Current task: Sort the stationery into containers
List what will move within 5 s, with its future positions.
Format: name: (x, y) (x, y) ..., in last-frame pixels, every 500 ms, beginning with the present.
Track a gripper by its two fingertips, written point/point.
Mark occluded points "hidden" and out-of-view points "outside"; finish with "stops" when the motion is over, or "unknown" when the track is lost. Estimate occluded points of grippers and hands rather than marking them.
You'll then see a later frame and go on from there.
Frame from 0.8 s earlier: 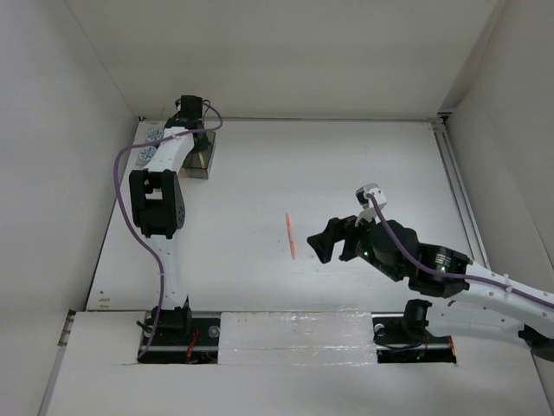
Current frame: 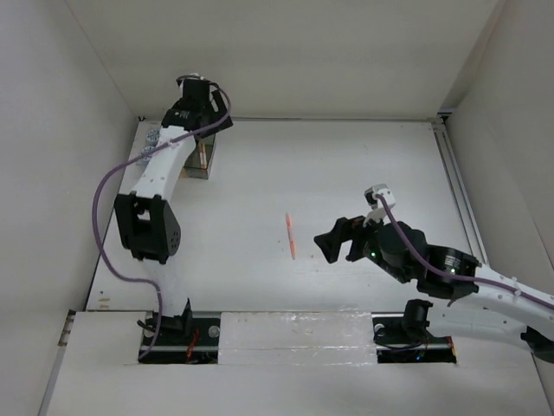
orange highlighter pen: (290, 236) (290, 236) (290, 236) (290, 236) (293, 232) (257, 170) (213, 133) (198, 137) (194, 149) (200, 147) (200, 148)
robot's left gripper: (203, 133)/(227, 124) (276, 214)/(305, 210) (276, 233)/(299, 228) (286, 232)/(295, 230) (291, 229)/(293, 229) (260, 175)/(262, 175) (202, 110)/(204, 110) (200, 144)/(202, 144) (193, 144)/(195, 144) (197, 137)/(198, 137) (197, 139)/(199, 138)
robot's right gripper: (315, 236)/(343, 227) (350, 221)/(379, 217) (344, 226)/(373, 222) (343, 226)/(370, 221) (343, 226)/(370, 221) (343, 227)/(370, 222) (344, 228)/(371, 222) (337, 231)/(365, 224) (330, 232)/(358, 224) (325, 232)/(353, 224) (324, 232)/(352, 224)

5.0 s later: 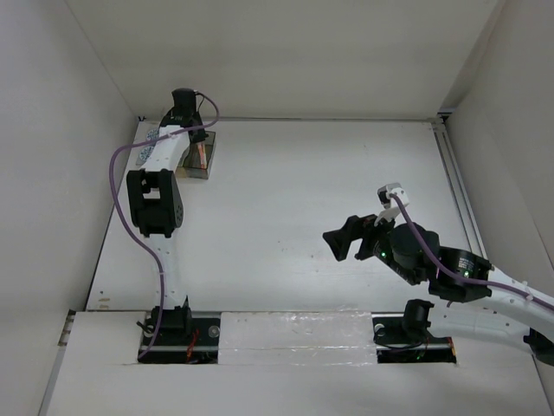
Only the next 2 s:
robot's left gripper: (197, 139)/(199, 139) (196, 142)/(200, 141) (191, 138)/(216, 130) (120, 165)/(154, 143) (131, 219)/(162, 203)
robot's right gripper: (324, 232)/(352, 224) (325, 232)/(352, 223) (326, 232)/(354, 223) (358, 217)/(387, 211) (385, 217)/(415, 214)

